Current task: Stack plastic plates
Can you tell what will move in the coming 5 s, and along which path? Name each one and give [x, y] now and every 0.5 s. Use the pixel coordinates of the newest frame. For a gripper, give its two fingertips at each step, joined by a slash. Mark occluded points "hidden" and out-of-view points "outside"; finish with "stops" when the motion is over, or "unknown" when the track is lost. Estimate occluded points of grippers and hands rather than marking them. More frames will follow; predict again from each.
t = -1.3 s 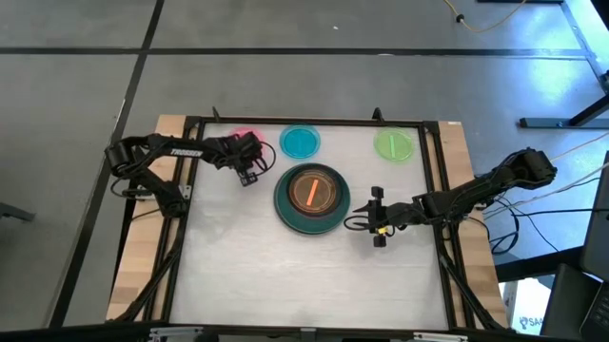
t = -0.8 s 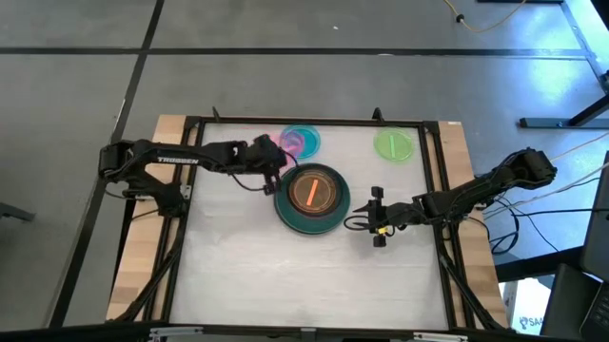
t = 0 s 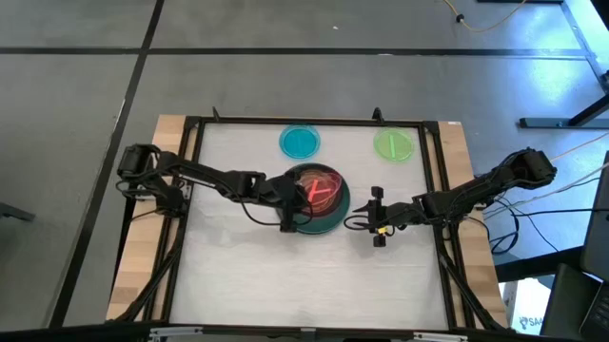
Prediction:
blue plastic plate: [300, 142] [300, 142] [300, 142] [300, 142] [301, 142] [296, 145] [298, 140] [308, 158] [315, 185] stops
robot's left gripper: [312, 205]/[312, 205] [307, 190]/[308, 197] [284, 138]/[289, 142] [277, 139]/[281, 141] [280, 142]/[284, 143] [279, 141]/[279, 141] [280, 127]/[280, 127] [296, 145]/[296, 145] [302, 166]/[303, 169] [305, 189]/[307, 197] [292, 227]/[293, 235]
robot's right gripper: [353, 222]/[353, 212] [353, 222]/[353, 212] [353, 222]/[353, 212] [353, 221]/[353, 211] [353, 221]/[352, 211] [353, 221]/[352, 211] [353, 221]/[353, 211] [353, 221]/[353, 211] [352, 220]/[353, 210] [358, 196]/[361, 187] [369, 163]/[374, 155]

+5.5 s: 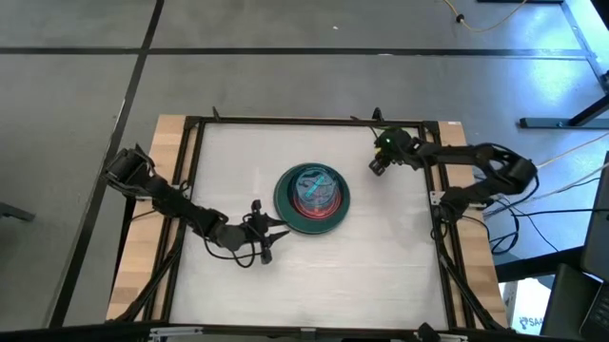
light green plastic plate: [393, 144] [393, 144] [360, 149] [344, 163] [329, 178] [317, 189] stops
robot's left gripper: [289, 223]/[290, 231] [289, 222]/[290, 230] [289, 222]/[290, 229] [288, 222]/[290, 229] [289, 221]/[290, 229] [289, 221]/[290, 229] [289, 222]/[291, 229] [285, 198]/[286, 206] [265, 186]/[266, 194] [253, 196]/[253, 196] [242, 187]/[242, 187]
robot's right gripper: [377, 156]/[383, 150] [378, 154]/[379, 153] [354, 158]/[355, 158] [328, 192]/[328, 192] [323, 202]/[323, 202] [322, 203]/[322, 203] [322, 212]/[321, 206] [334, 194]/[334, 184] [366, 178]/[366, 169] [374, 177]/[375, 171] [374, 181]/[374, 180]

